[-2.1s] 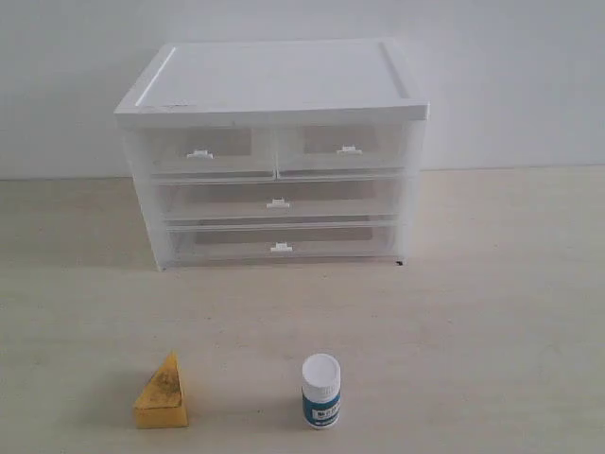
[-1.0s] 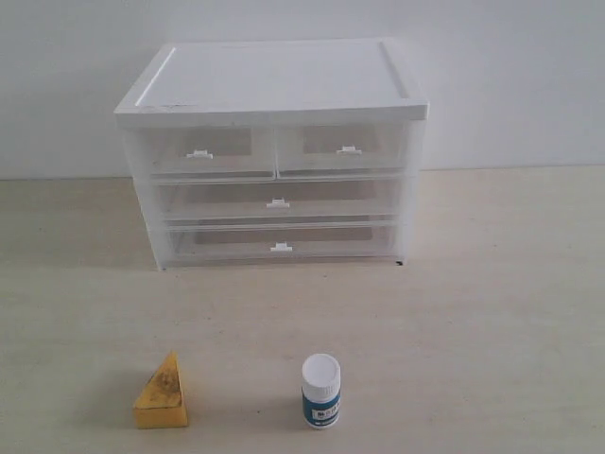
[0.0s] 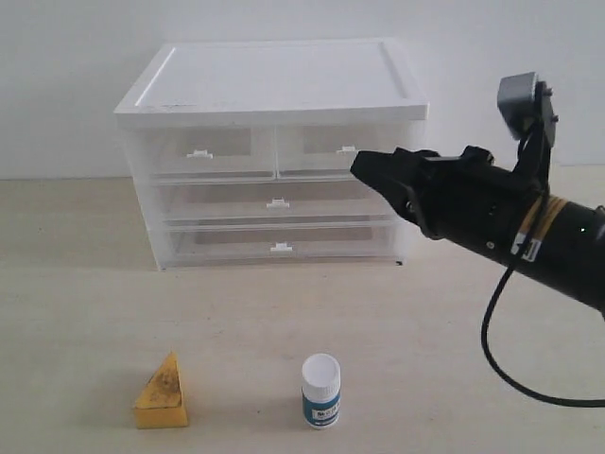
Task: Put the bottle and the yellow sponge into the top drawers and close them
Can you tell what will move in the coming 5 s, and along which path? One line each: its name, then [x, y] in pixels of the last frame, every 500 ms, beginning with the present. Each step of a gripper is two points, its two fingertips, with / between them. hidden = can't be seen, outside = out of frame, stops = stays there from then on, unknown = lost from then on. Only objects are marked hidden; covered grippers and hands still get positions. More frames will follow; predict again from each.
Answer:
robot's right gripper: [358, 161]/[358, 161] [366, 207]/[366, 207] [355, 164]/[359, 183] [359, 150]/[360, 173] [350, 154]/[351, 177] [343, 135]/[343, 158] [347, 158]/[347, 159] [344, 167]/[346, 185] [356, 139]/[357, 161] [355, 151]/[355, 152] [354, 157]/[354, 158]

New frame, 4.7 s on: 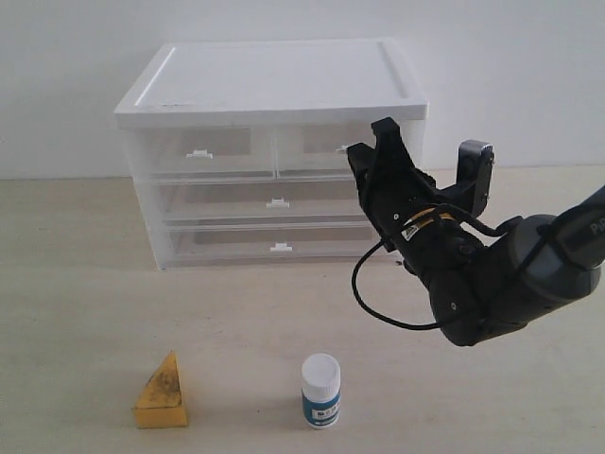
small clear plastic drawer: [344, 145] [344, 147] [346, 149] [347, 149] [347, 149] [347, 149] [350, 155] [350, 161] [354, 171] [359, 179] [351, 180]
robot's right gripper: [354, 152]/[354, 152] [354, 156]/[354, 157] [367, 148]/[367, 148] [359, 145]/[361, 163] [357, 149]/[360, 169] [356, 150]/[357, 160] [363, 163]/[364, 164] [364, 180]/[364, 181] [361, 194]/[361, 194] [374, 204]/[374, 205] [361, 209]/[361, 209]

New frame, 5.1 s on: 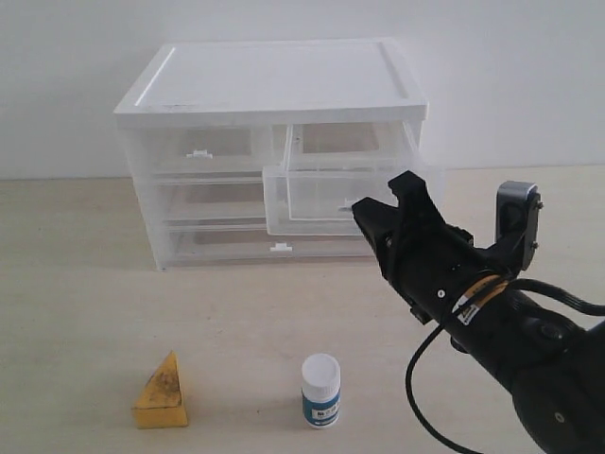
white bottle with teal label: [321, 391] [321, 391] [321, 391] [321, 391] [321, 391] [321, 391] [321, 391] [321, 391] [321, 391] [324, 388] [320, 368]
small clear plastic drawer: [350, 180] [362, 195] stops
robot's right gripper: [359, 209]/[360, 210] [375, 231]/[375, 232] [333, 231]/[347, 262] [269, 244]/[295, 242] [326, 399]/[366, 353] [311, 422]/[349, 373] [299, 383]/[338, 335] [308, 378]/[341, 341] [307, 377]/[341, 341] [301, 393]/[334, 358] [309, 383]/[335, 359]

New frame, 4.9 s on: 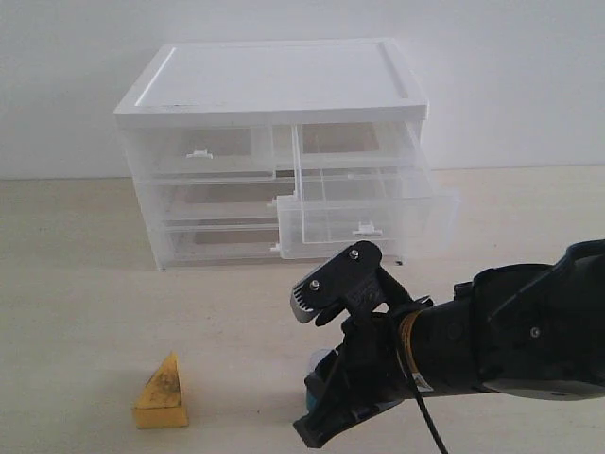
white bottle with teal label: [325, 387] [297, 292] [308, 207] [318, 138] [356, 142] [351, 191] [350, 194] [349, 197] stops
robot's right gripper: [312, 389]/[337, 363] [292, 292]/[323, 276] [315, 153]/[337, 167] [328, 111]/[343, 133] [365, 116]/[380, 138] [359, 131]/[377, 155] [350, 114]/[362, 130] [318, 80]/[319, 80] [313, 58]/[328, 50] [368, 56]/[383, 42] [347, 128]/[379, 102]

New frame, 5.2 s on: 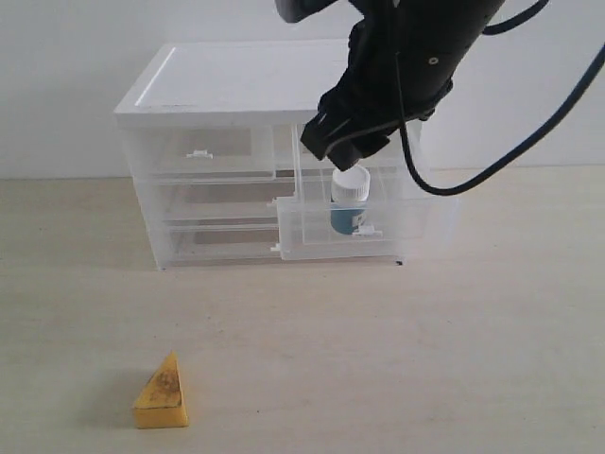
white bottle with teal label: [349, 200] [344, 201] [344, 201] [348, 201] [368, 197] [389, 213] hidden hidden hidden hidden hidden
small clear plastic drawer: [362, 195] [362, 195] [362, 195] [362, 195] [362, 195] [362, 195] [362, 195] [355, 186] [351, 167] [347, 152] [345, 147]
robot's right gripper: [336, 158]/[376, 126] [329, 188]/[355, 169] [354, 160]/[354, 160] [316, 161]/[316, 161] [337, 181]/[337, 181] [367, 137]/[367, 137] [379, 234]/[379, 234] [366, 218]/[366, 218] [363, 170]/[363, 169] [354, 136]/[354, 136] [368, 126]/[368, 126]

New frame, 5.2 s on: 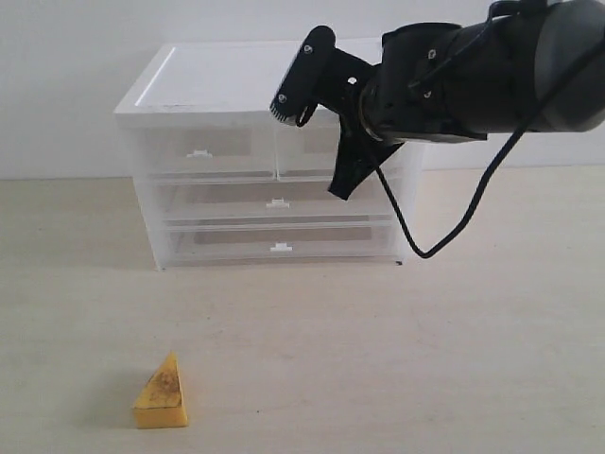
robot's left gripper: outside outside outside outside outside outside outside [64, 137]/[64, 134] [176, 193]/[177, 191] [173, 197]/[175, 161] [195, 173]/[195, 137]
robot's right gripper: [360, 127]/[360, 127] [393, 96]/[393, 96] [467, 125]/[467, 125] [554, 191]/[554, 191] outside outside outside stops

